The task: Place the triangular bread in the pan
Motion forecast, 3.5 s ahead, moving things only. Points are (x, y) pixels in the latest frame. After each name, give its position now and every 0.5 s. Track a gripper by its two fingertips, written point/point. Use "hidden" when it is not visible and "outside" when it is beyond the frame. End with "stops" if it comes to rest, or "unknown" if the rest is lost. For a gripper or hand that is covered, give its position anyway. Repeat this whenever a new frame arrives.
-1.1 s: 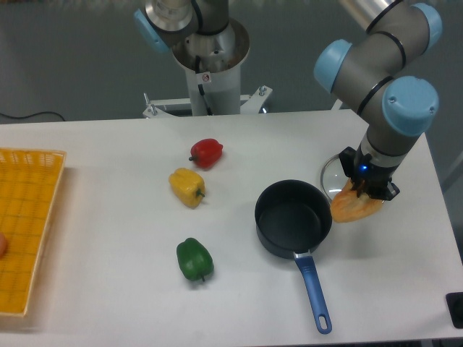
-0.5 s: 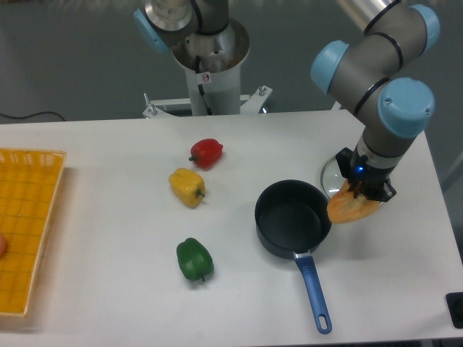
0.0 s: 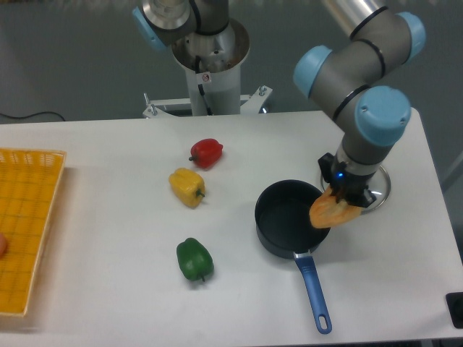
triangular bread: (333, 210) (306, 220) (294, 219) (294, 220) (297, 222) (298, 225) (300, 231) (297, 231)
gripper: (341, 199)/(335, 193) (312, 211)/(306, 205) (299, 209)/(293, 203) (302, 210)/(295, 204) (305, 212)/(298, 206) (304, 214)/(297, 207) (308, 221)/(291, 205) (309, 222)/(291, 204)

